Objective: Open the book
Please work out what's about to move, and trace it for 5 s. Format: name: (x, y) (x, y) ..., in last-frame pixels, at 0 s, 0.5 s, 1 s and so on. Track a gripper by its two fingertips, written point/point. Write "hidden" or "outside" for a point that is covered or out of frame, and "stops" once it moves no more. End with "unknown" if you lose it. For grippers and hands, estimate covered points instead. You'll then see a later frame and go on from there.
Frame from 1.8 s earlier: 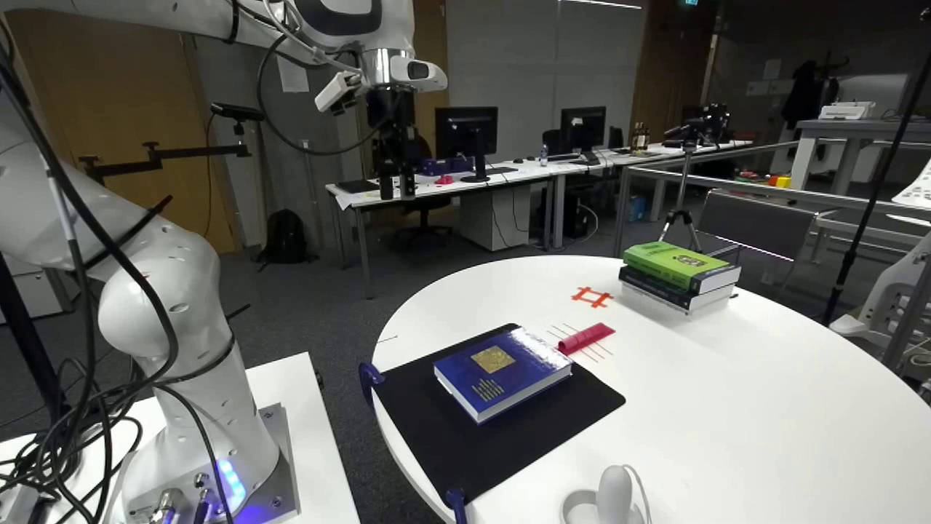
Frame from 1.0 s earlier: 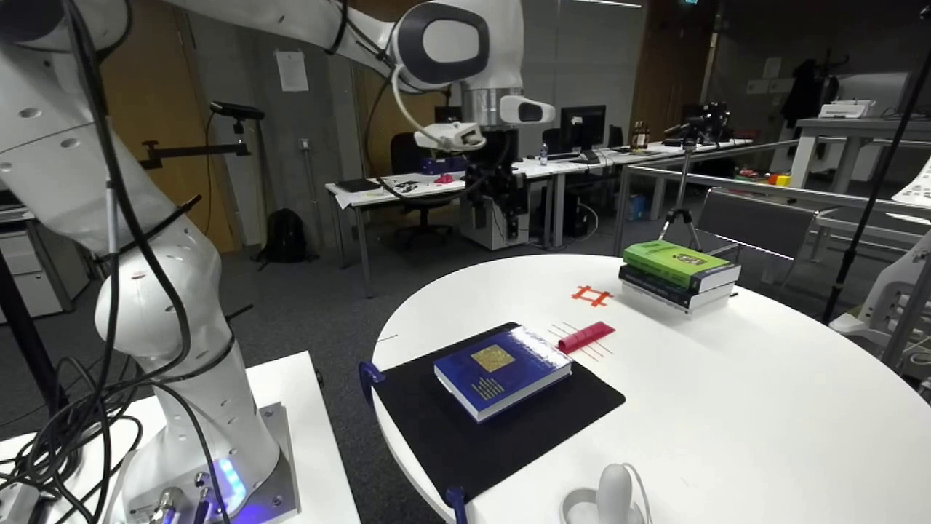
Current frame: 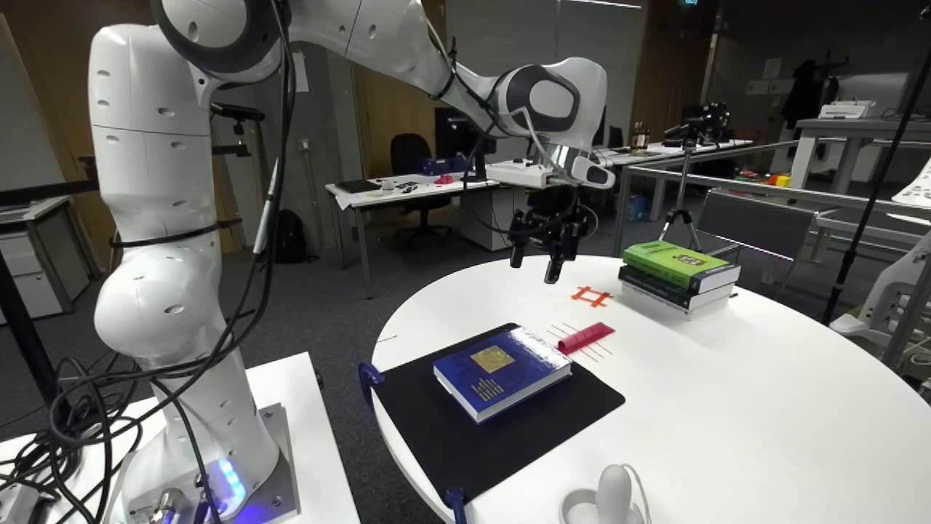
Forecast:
gripper: (551, 285)/(518, 270) (561, 302)/(532, 281) (564, 352)/(535, 326) (524, 382)/(495, 354) (525, 389)/(495, 361) (523, 392)/(494, 363) (529, 392)/(499, 363) (536, 400)/(505, 370) (525, 398)/(495, 369) (528, 397)/(497, 364) (535, 405)/(507, 370)

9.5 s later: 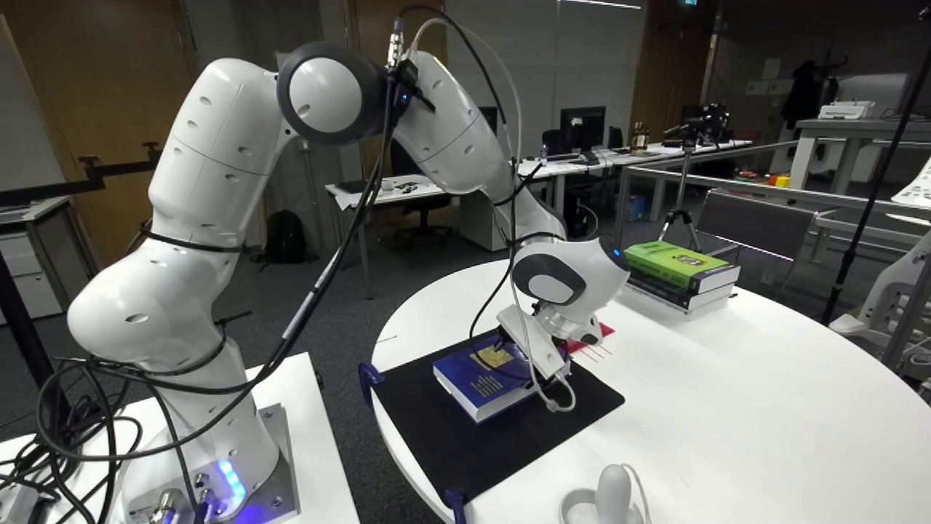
blue hardcover book: (502, 373) (502, 371) (502, 370) (501, 369) (499, 366) (498, 361) (495, 357) (492, 351) (488, 347) stops
gripper: (524, 387)/(498, 353) (526, 370)/(498, 339) (523, 359)/(495, 329) (515, 348)/(486, 318) (505, 336)/(475, 309) (491, 321)/(461, 296) (476, 315)/(446, 291) (461, 307)/(430, 287) (447, 302)/(415, 285) (440, 303)/(409, 288) (444, 313)/(413, 301)

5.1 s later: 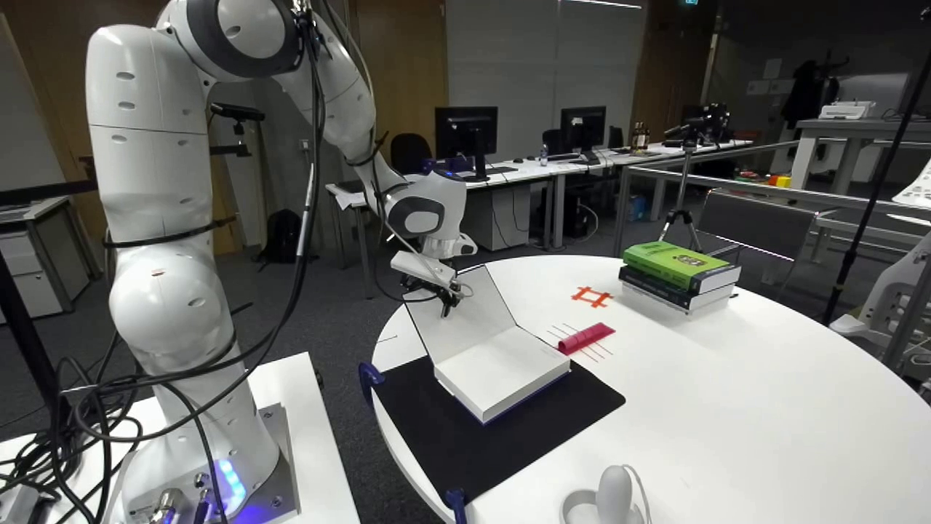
gripper: (444, 316)/(413, 304) (441, 318)/(410, 307) (440, 322)/(409, 312) (439, 325)/(408, 315) (438, 326)/(407, 316) (438, 326)/(407, 316) (437, 326)/(406, 315) (437, 309)/(406, 300) (430, 303)/(400, 295) stops

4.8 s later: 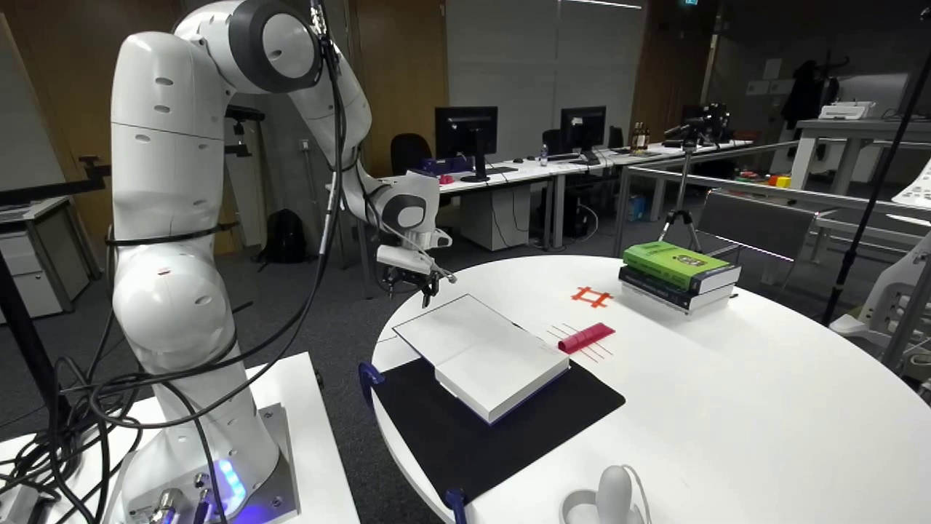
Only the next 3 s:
gripper: (425, 306)/(395, 298) (426, 313)/(397, 303) (430, 322)/(402, 312) (433, 328)/(405, 317) (436, 315)/(408, 306) (437, 279)/(408, 272) (446, 251)/(417, 246)

